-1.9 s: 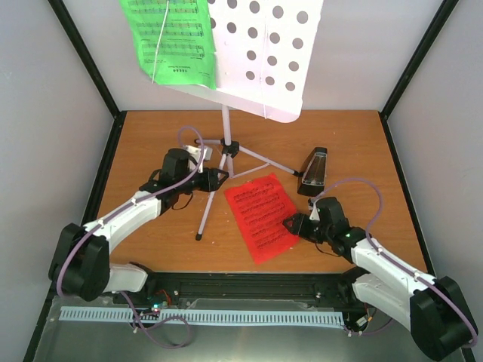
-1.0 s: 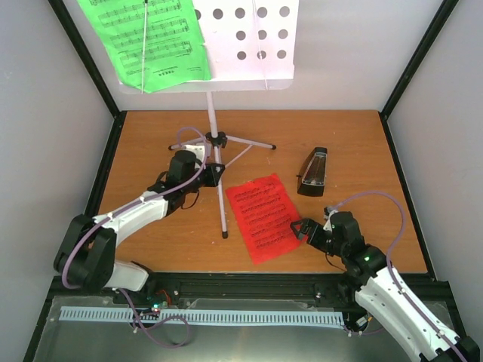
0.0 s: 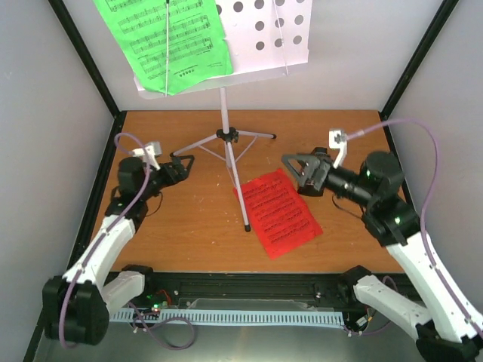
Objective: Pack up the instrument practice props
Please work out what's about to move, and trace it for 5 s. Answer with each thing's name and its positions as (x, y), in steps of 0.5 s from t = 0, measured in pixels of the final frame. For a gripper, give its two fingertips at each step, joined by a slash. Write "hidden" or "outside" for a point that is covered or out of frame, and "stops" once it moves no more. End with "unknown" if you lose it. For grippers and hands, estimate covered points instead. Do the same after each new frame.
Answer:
robot's left gripper: (176, 164)/(193, 158) (167, 143)/(183, 146) (157, 124)/(174, 136) (149, 85)/(166, 99) (153, 55)/(167, 57) (144, 53)/(159, 56) (141, 56)/(155, 60) (144, 63)/(157, 66) (149, 57)/(159, 58) (165, 50)/(175, 49) (171, 44)/(178, 43)
robot's right gripper: (282, 157)/(296, 156) (231, 85)/(244, 81) (220, 61)/(237, 60) (214, 65)/(224, 65) (211, 63)/(225, 63) (211, 52)/(225, 52) (208, 51)/(218, 50) (213, 54)/(219, 54) (210, 55)/(210, 55) stops

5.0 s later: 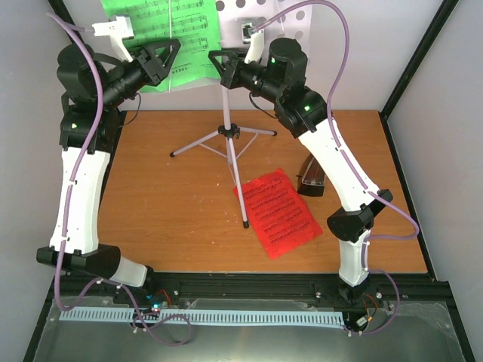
green sheet of music: (165, 35) (166, 35) (168, 35) (205, 33) (310, 33) (272, 132) (277, 180) (283, 204) (280, 204) stops
robot's left gripper: (172, 44)/(178, 43) (175, 43)/(175, 43) (178, 45)/(178, 45) (179, 46)/(180, 46) (172, 43)/(181, 47) (168, 96)/(185, 112) (182, 167)/(195, 173) (190, 176)/(202, 176) (216, 176)/(229, 174) (222, 167)/(236, 164) (230, 150)/(240, 149)
robot's right gripper: (210, 55)/(211, 55) (211, 55)/(211, 55) (213, 54)/(214, 54) (226, 56)/(227, 56) (322, 68)/(322, 68) (286, 171)/(287, 171) (294, 225)/(294, 225) (292, 223)/(293, 223) (289, 213)/(314, 214) (290, 191)/(316, 193) (294, 192)/(319, 194)

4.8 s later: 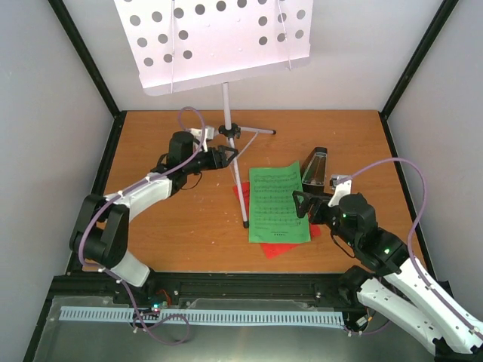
white perforated music stand: (220, 47) (214, 53) (207, 59) (217, 66) (217, 66) (219, 66) stops
robot's left gripper: (225, 154)/(238, 152) (238, 156)/(242, 156) (228, 180)/(230, 180) (224, 185)/(236, 192) (226, 189)/(231, 192) stops
robot's right gripper: (294, 192)/(320, 194) (292, 191)/(318, 193) (284, 199)/(308, 201) (251, 188)/(271, 186) (229, 166)/(239, 166) (231, 168)/(233, 167) (237, 169)/(238, 167) (240, 167)/(244, 158) (251, 165)/(277, 144) (251, 158)/(270, 161) (243, 152)/(254, 166)

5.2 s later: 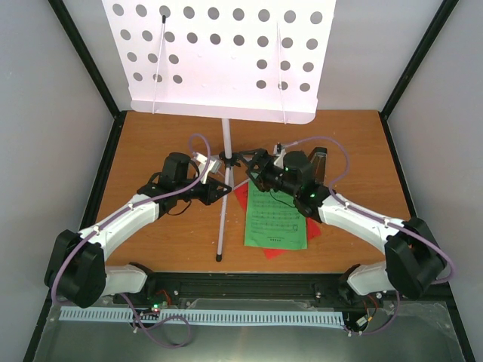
robot's left gripper: (227, 187)/(229, 189) (227, 187)/(229, 189) (227, 187)/(229, 189) (227, 187)/(229, 189) (227, 188)/(229, 189) (227, 188)/(229, 189) (227, 188)/(230, 189) (227, 187)/(230, 188) (222, 184)/(232, 191) (218, 180)/(231, 188) (219, 180)/(229, 187)
robot's right gripper: (238, 154)/(246, 170) (236, 159)/(240, 175) (237, 161)/(239, 174) (235, 162)/(236, 168) (236, 164)/(237, 167) (235, 166)/(237, 167) (238, 166)/(240, 164) (240, 166)/(245, 152) (258, 170)/(287, 155) (263, 167)/(282, 175) (237, 165)/(244, 181)

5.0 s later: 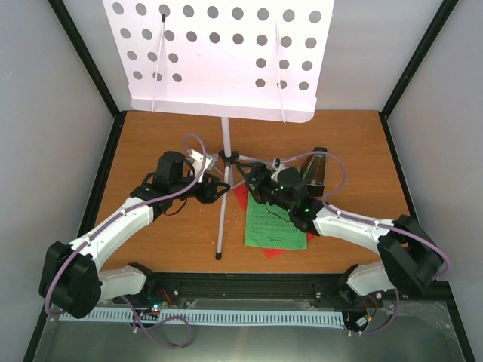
white perforated music stand: (221, 65) (221, 65) (219, 66) (217, 66) (215, 67) (214, 67) (214, 67) (214, 67) (212, 65) (200, 60) (177, 61)
robot's left gripper: (219, 180)/(229, 187) (220, 181)/(228, 186) (221, 182)/(228, 187) (220, 181)/(228, 186) (216, 179)/(229, 186) (207, 184)/(223, 190) (215, 189)/(228, 190) (217, 186)/(227, 187) (223, 188)/(226, 188) (217, 178)/(219, 179) (203, 162)/(206, 164)
robot's right gripper: (238, 165)/(245, 181) (235, 157)/(237, 165) (234, 159)/(236, 166) (232, 159)/(233, 161) (226, 167)/(238, 160) (261, 155)/(275, 149) (238, 124)/(240, 115) (214, 121)/(215, 109) (209, 117)/(209, 112) (198, 114)/(199, 109) (180, 123)/(181, 119)

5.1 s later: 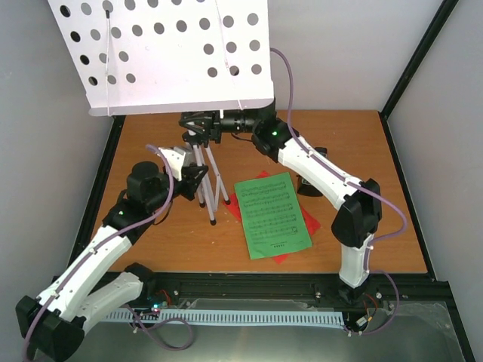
white perforated music stand: (173, 61) (192, 72) (196, 75) (194, 77) (200, 73) (201, 102) (189, 146) (180, 163) (186, 153) stops
robot's left gripper: (202, 164)/(204, 165) (202, 180)/(204, 182) (188, 172)/(204, 178) (192, 173)/(214, 183) (207, 176)/(215, 181) (206, 200)/(214, 201) (205, 217)/(213, 213) (196, 218)/(205, 213) (206, 204)/(215, 198) (213, 203)/(222, 197) (215, 203)/(225, 196)
robot's right gripper: (179, 125)/(180, 120) (187, 141)/(189, 137) (188, 146)/(190, 142) (188, 147)/(190, 143) (193, 142)/(195, 139) (193, 157)/(196, 157) (207, 166)/(216, 165) (222, 168)/(238, 165) (254, 154)/(279, 150) (279, 155)/(309, 151) (282, 160)/(311, 156)

